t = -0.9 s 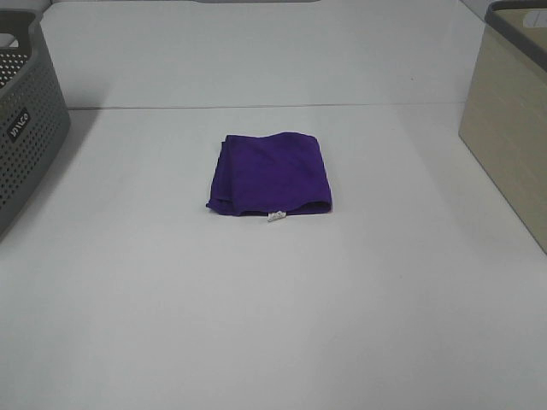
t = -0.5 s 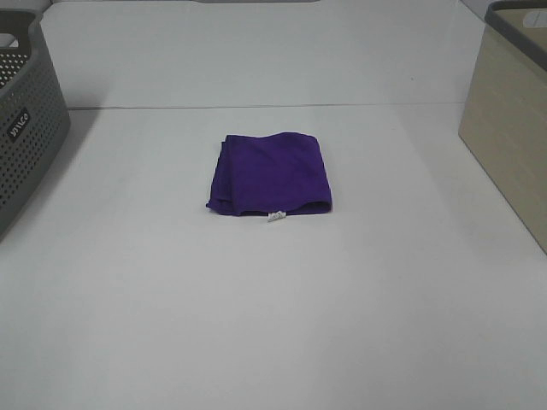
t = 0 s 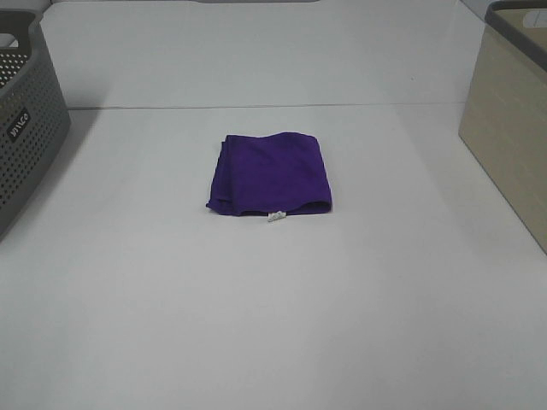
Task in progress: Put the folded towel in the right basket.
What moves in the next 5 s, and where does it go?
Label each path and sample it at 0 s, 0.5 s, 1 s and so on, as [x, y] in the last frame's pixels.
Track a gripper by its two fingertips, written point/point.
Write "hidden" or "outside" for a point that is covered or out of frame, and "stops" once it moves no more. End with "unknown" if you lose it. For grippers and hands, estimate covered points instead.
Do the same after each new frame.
folded purple towel: [270, 174] [270, 174] [270, 174] [270, 174] [270, 174] [270, 174] [270, 174] [270, 174] [270, 174] [258, 176] [233, 180]
black robot gripper: outside outside outside outside outside outside outside [320, 114]/[378, 134] [310, 133]/[361, 152] [288, 157]/[327, 168] [259, 174]/[281, 174]

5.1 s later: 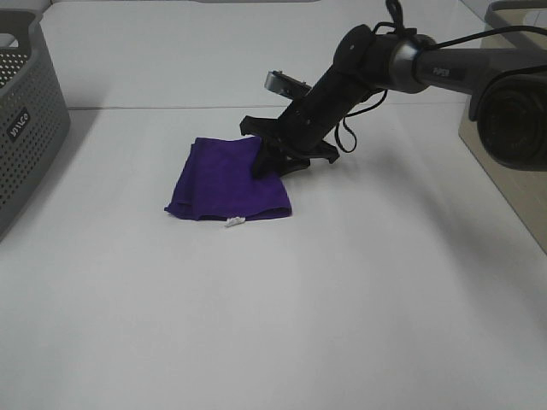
folded purple towel: [230, 180] [271, 100] hidden hidden hidden hidden hidden hidden hidden hidden hidden
black robot gripper: [256, 176]/[275, 174] [263, 76]/[272, 73] outside outside outside outside outside outside outside outside outside

